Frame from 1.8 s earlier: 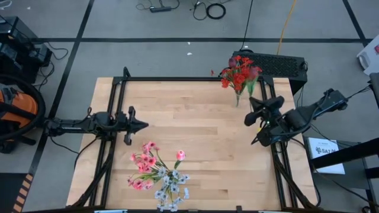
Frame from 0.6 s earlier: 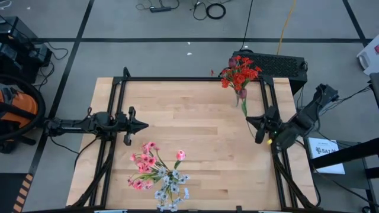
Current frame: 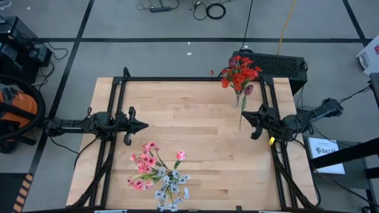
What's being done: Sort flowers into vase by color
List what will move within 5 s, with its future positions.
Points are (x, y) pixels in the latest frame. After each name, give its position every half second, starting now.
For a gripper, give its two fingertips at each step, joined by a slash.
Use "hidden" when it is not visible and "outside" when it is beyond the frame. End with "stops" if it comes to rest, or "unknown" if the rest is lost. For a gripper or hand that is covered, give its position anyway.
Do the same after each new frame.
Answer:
dark purple tulip: (246, 98) (250, 86) (256, 76) (255, 76) (252, 78) (248, 80) stops
robot's right gripper: (241, 113)/(241, 113) (244, 100)/(244, 100) (247, 87)/(247, 87) (246, 83)/(246, 83) (245, 85)/(245, 85) (241, 88)/(241, 88) (240, 91)/(240, 91) (240, 90)/(241, 88) (243, 92)/(245, 90) (244, 99)/(244, 98) (230, 110)/(230, 110)

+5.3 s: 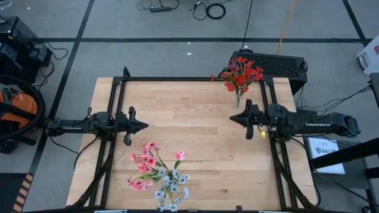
robot's right gripper: (229, 117)/(229, 117) (233, 122)/(233, 122) (237, 127)/(237, 127) stops

